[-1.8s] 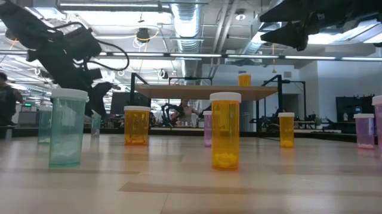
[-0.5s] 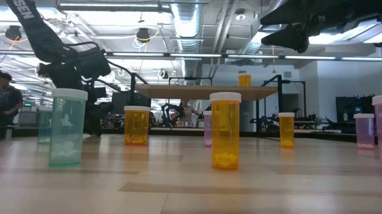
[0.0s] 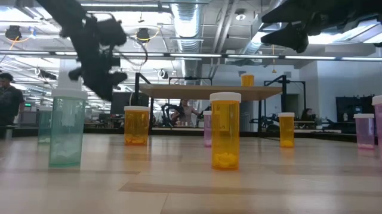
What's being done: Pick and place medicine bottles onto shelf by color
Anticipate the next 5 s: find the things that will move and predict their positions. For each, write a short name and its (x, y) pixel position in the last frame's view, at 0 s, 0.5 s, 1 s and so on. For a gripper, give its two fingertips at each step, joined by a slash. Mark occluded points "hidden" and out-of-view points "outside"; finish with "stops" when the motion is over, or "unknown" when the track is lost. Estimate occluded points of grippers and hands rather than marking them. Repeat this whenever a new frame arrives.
small teal pill bottle: hidden hidden hidden (172, 73) (168, 71) hidden hidden hidden hidden (168, 81) (168, 81)
robot's left gripper: (106, 99)/(109, 100) (134, 61)/(137, 59) (167, 66)/(170, 64) (174, 81)/(178, 80) (167, 81)/(170, 80) (167, 82)/(170, 82) (167, 93)/(170, 92) (166, 93)/(171, 93) (166, 92)/(173, 91) (166, 83)/(173, 83) (163, 71)/(169, 70)
robot's right gripper: (262, 21)/(261, 41) (265, 17)/(262, 39) (261, 18)/(260, 39) (266, 15)/(262, 37) (265, 9)/(261, 32) (261, 10)/(259, 32) (261, 10)/(259, 32) (262, 11)/(259, 33) (262, 11)/(259, 32) (262, 11)/(259, 32) (265, 8)/(261, 31)

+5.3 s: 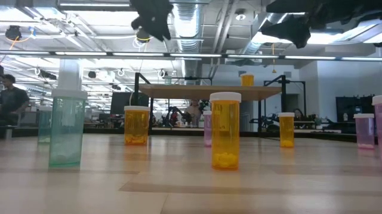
pink pill bottle: (209, 129) (209, 129) (209, 129) (209, 129) (209, 129) (209, 129) (209, 129) (209, 129) (209, 127) (210, 111) (230, 65)
robot's left gripper: (163, 40)/(169, 38) (163, 22)/(166, 15) (150, 52)/(151, 46) (148, 53)/(149, 47) (147, 54)/(149, 48) (143, 61)/(144, 56) (144, 60)/(146, 55) (147, 56)/(148, 51) stops
robot's right gripper: (267, 9)/(262, 33) (271, 9)/(265, 35) (254, 21)/(252, 45) (223, 61)/(231, 81) (200, 66)/(206, 81) (206, 96)/(209, 102) (213, 105)/(215, 110) (207, 128)/(211, 130) (207, 127)/(210, 129) (205, 110)/(207, 112) (224, 55)/(227, 58)

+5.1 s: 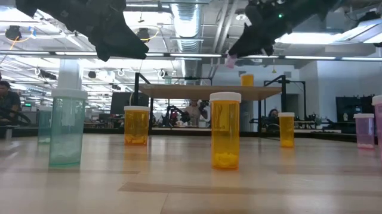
pink pill bottle: (233, 55) (245, 72) (250, 78) stops
robot's right gripper: (229, 54)/(232, 57) (243, 74)/(247, 75) (246, 78)/(252, 80) (246, 78)/(254, 80) (246, 78)/(254, 80) (246, 78)/(254, 80) (245, 78)/(255, 81) (245, 79)/(255, 81) (244, 79)/(256, 81) (248, 81)/(259, 82) (250, 65)/(260, 67)

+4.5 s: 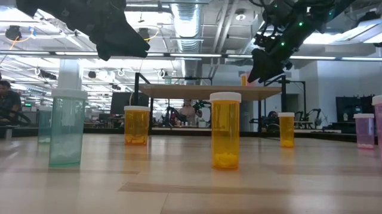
robot's left gripper: (147, 55)/(149, 49) (147, 55)/(149, 49) (146, 58)/(147, 52) (138, 18)/(137, 7) outside (105, 27)/(102, 20) (93, 50)/(88, 46) stops
robot's right gripper: (248, 81)/(259, 82) (250, 65)/(260, 67) (257, 22)/(264, 34) (268, 15)/(267, 34) (270, 15)/(267, 34) (261, 15)/(260, 33) (262, 9)/(259, 29) (262, 9)/(259, 29) (262, 9)/(259, 29) (259, 12)/(257, 31) (243, 36)/(246, 50)

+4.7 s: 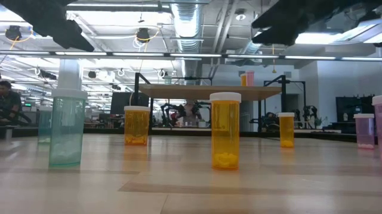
robot's left gripper: (93, 50)/(88, 47) (93, 50)/(88, 47) (93, 50)/(88, 47) (93, 50)/(88, 47) (96, 47)/(91, 44) (97, 44)/(92, 42) (122, 17)/(122, 7) (140, 35)/(142, 27) (141, 68)/(143, 62) (145, 61)/(145, 54) (139, 86)/(141, 78)
robot's right gripper: (251, 27)/(252, 42) (243, 37)/(246, 50) (262, 29)/(263, 44) (273, 50)/(275, 63) (260, 74)/(264, 82) (262, 81)/(267, 87) (261, 81)/(266, 88) (257, 51)/(257, 65) (256, 19)/(251, 39) (256, 22)/(252, 41) (256, 23)/(251, 42)

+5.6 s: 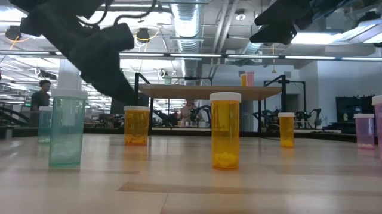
wide amber pill bottle: (137, 125) (137, 126) (150, 109) (163, 71) (164, 45) (164, 59) (165, 73) (165, 78) stops
robot's left gripper: (137, 106)/(137, 103) (137, 119)/(138, 117) (143, 112)/(144, 111) (165, 63)/(166, 61) (157, 38)/(161, 35) (158, 59)/(163, 56) (162, 75)/(167, 74) (161, 76)/(167, 74) (163, 56)/(169, 51) (139, 17)/(141, 7) (109, 48)/(105, 36)

